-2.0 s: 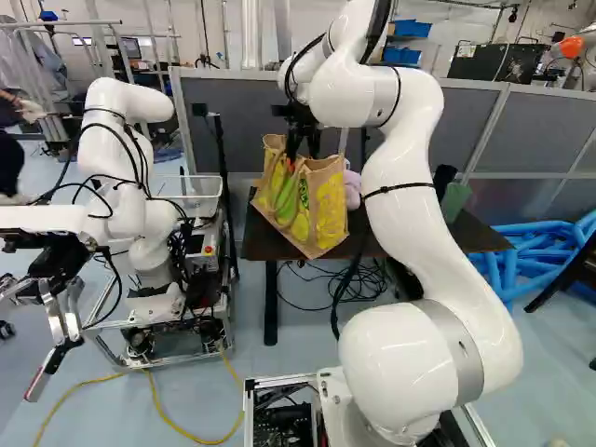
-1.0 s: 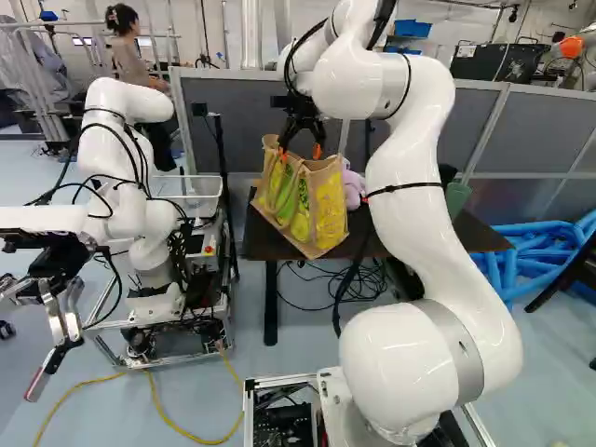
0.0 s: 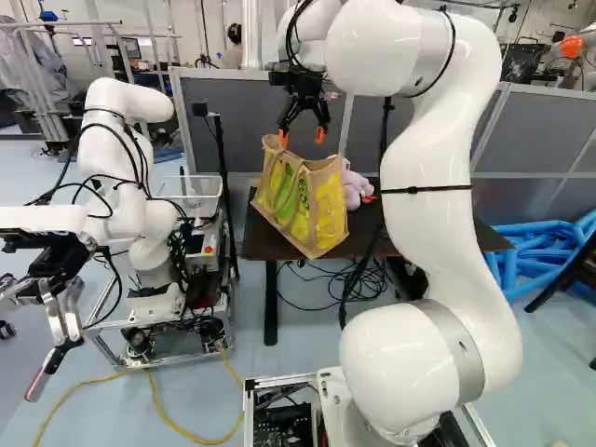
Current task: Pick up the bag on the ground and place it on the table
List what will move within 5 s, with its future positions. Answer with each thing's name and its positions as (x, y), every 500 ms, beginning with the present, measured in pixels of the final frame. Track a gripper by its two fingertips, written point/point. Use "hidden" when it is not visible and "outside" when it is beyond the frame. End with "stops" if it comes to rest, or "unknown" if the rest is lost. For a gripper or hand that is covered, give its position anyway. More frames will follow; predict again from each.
yellow and green tote bag: (300, 197) (300, 197) (300, 194) (299, 188) (298, 181) (297, 174) (296, 167) (295, 162) stops

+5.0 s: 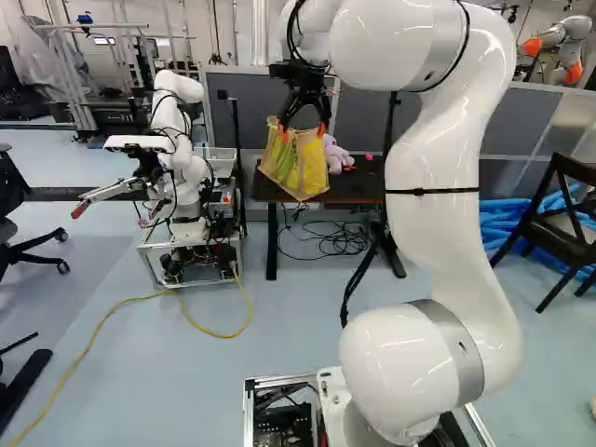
robot's right gripper: (286, 142)/(318, 139) (286, 145)/(318, 141) (287, 150)/(319, 145) (289, 157)/(321, 151) (292, 164)/(325, 158) (295, 173)/(329, 167) (299, 181)/(335, 176) (302, 188)/(340, 185) (305, 194)/(344, 192) (307, 198)/(347, 197) (308, 200)/(349, 199)

